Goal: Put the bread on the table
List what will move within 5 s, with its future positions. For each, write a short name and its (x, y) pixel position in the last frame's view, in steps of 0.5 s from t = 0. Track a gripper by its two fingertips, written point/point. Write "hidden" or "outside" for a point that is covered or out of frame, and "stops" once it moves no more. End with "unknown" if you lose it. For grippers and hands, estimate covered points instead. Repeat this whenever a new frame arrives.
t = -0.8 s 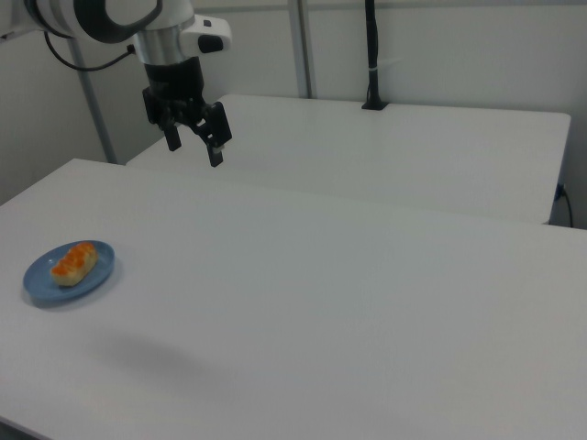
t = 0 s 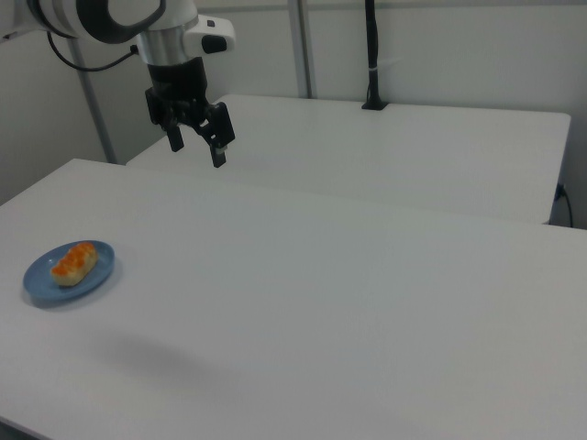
bread roll with orange top: (74, 264) (74, 264) (74, 264) (74, 264) (74, 264) (85, 253) (99, 238) (130, 235) (199, 259) (221, 267) (223, 269)
gripper: (218, 165)/(180, 151) (193, 166)/(154, 155) (132, 194)/(94, 187) (105, 232)/(69, 226) (84, 256)/(51, 251) (81, 264)/(52, 259) (78, 260)/(68, 258) (135, 223)/(124, 221) (213, 256)/(201, 254) (225, 273)/(210, 271) (234, 226)/(201, 221)

